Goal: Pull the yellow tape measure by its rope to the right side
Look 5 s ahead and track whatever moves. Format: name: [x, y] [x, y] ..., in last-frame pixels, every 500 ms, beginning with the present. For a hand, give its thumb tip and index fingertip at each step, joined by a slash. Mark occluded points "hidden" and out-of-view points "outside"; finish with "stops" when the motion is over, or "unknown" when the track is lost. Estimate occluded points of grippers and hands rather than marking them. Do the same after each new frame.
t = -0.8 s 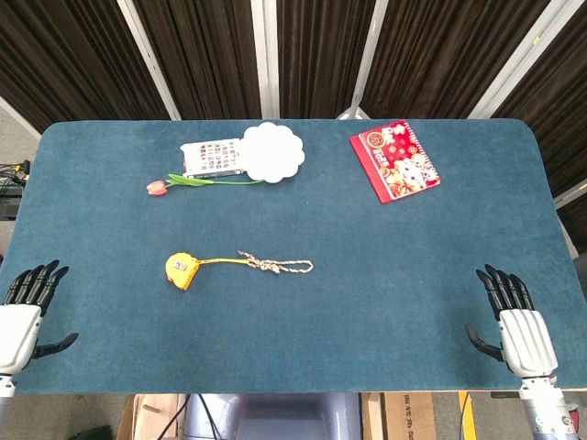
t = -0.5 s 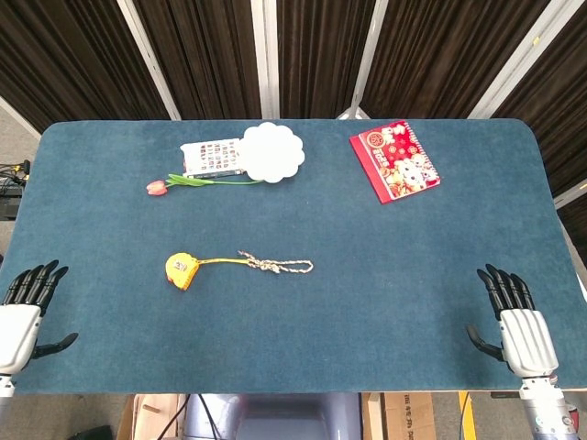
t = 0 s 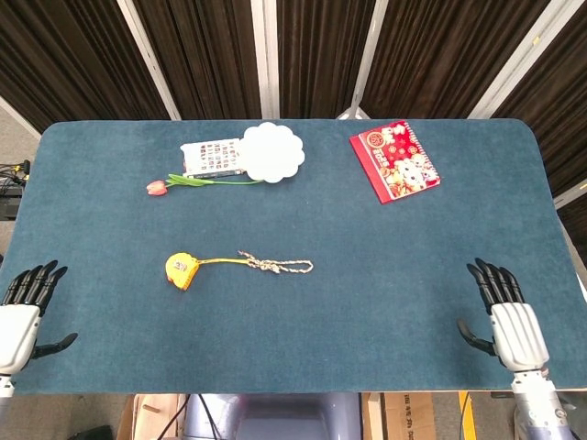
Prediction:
yellow tape measure: [184, 270] [184, 270] [184, 270] [184, 270] [184, 270] [184, 270] [184, 270] [184, 270] [196, 270] [227, 269] [268, 263]
braided rope loop: [275, 265] [275, 265] [275, 265] [275, 265] [275, 265] [275, 265] [275, 265] [275, 264] [287, 258] [316, 248] [357, 235]
right robot hand: [460, 321]/[468, 265] [397, 281]/[392, 236] [355, 278]/[351, 250] [319, 275]/[316, 262] [310, 273]/[309, 264] [305, 274]/[304, 266] [305, 275]/[304, 268] [302, 272]/[303, 266] [318, 261]/[320, 255] [351, 245]/[354, 240] [391, 229]/[394, 224]

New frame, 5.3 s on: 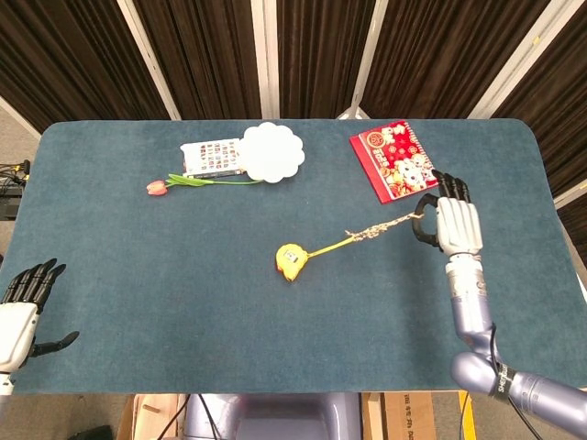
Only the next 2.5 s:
yellow tape measure: [293, 260] [333, 254] [379, 248] [419, 244] [427, 244] [427, 244]
braided rope loop: [381, 227] [423, 221] [471, 215] [509, 214] [506, 242] [506, 242]
right robot hand: [415, 220]/[417, 214] [458, 212]/[460, 207] [506, 206]/[510, 201] [545, 200]/[556, 186] [523, 222]/[554, 176] [471, 262]/[489, 203]

